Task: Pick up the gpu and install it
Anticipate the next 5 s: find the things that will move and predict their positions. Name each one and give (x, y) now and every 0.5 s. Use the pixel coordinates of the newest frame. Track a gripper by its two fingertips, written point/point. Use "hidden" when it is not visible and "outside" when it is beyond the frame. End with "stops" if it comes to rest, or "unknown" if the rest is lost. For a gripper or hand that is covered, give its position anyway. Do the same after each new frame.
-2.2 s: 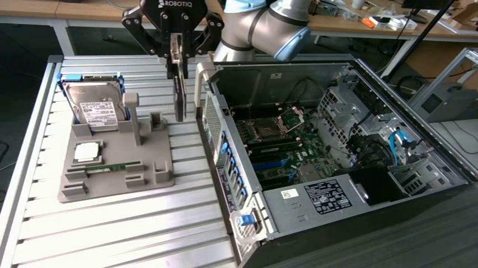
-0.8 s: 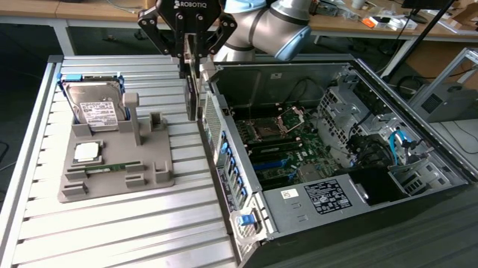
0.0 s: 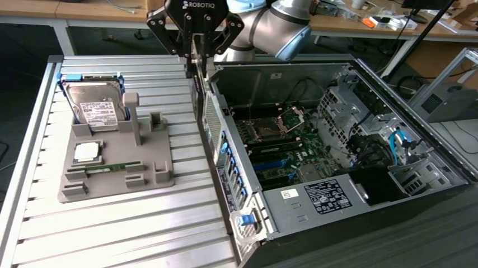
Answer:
graphics card: (198, 80) (203, 80) (209, 80) (214, 80) (220, 80) (224, 80) (229, 80) (232, 80) (236, 80) (240, 80) (244, 80)
gripper: (201, 74)/(191, 74) (206, 73)/(196, 74) (211, 73)/(201, 73) (216, 73)/(206, 73) (221, 73)/(211, 73) (226, 73)/(216, 73) (230, 73)/(220, 73) (233, 73)/(223, 73) (237, 72)/(227, 73) (241, 72)/(232, 72) (245, 72)/(236, 72)

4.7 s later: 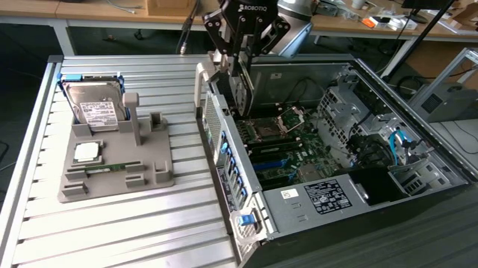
graphics card: (242, 80) (246, 80) (249, 80) (252, 80) (255, 80) (257, 80) (259, 80) (262, 80) (265, 80) (268, 80) (270, 80)
gripper: (243, 72)/(234, 72) (247, 72)/(238, 72) (250, 72)/(241, 72) (254, 72)/(244, 72) (256, 72)/(247, 72) (258, 72)/(249, 72) (261, 72)/(252, 72) (263, 72)/(254, 72) (265, 72)/(257, 72) (268, 72)/(259, 72) (270, 71)/(262, 72)

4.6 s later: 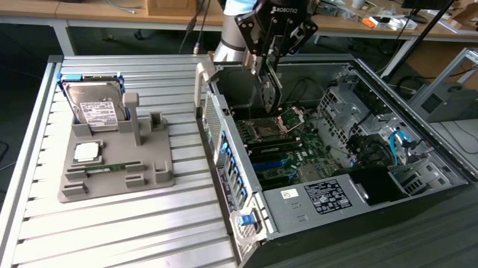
graphics card: (268, 80) (270, 80) (272, 80) (275, 80) (278, 80) (281, 80) (284, 80) (286, 80) (288, 80) stops
gripper: (269, 71)/(260, 72) (271, 71)/(262, 72) (273, 71)/(265, 72) (276, 71)/(268, 71) (280, 71)/(272, 71) (284, 71)/(275, 71) (286, 71)/(278, 71) (289, 71)/(281, 71) (291, 71)/(283, 71) stops

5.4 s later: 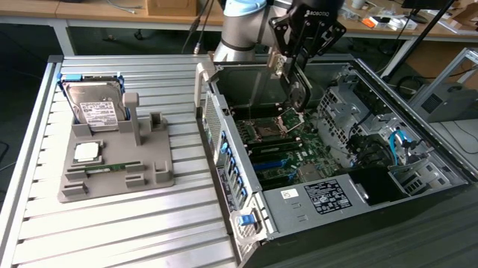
graphics card: (293, 81) (295, 83) (299, 84) (303, 85) (307, 87) (311, 88) (315, 89) (319, 91) (324, 92) (327, 93) (328, 96)
gripper: (296, 72)/(288, 72) (299, 74)/(291, 74) (302, 75)/(294, 75) (306, 76)/(298, 76) (310, 77)/(303, 77) (314, 78)/(307, 79) (320, 80)/(312, 80) (325, 82)/(318, 83) (329, 84)/(322, 84) (331, 87)/(324, 87) (332, 89)/(325, 89)

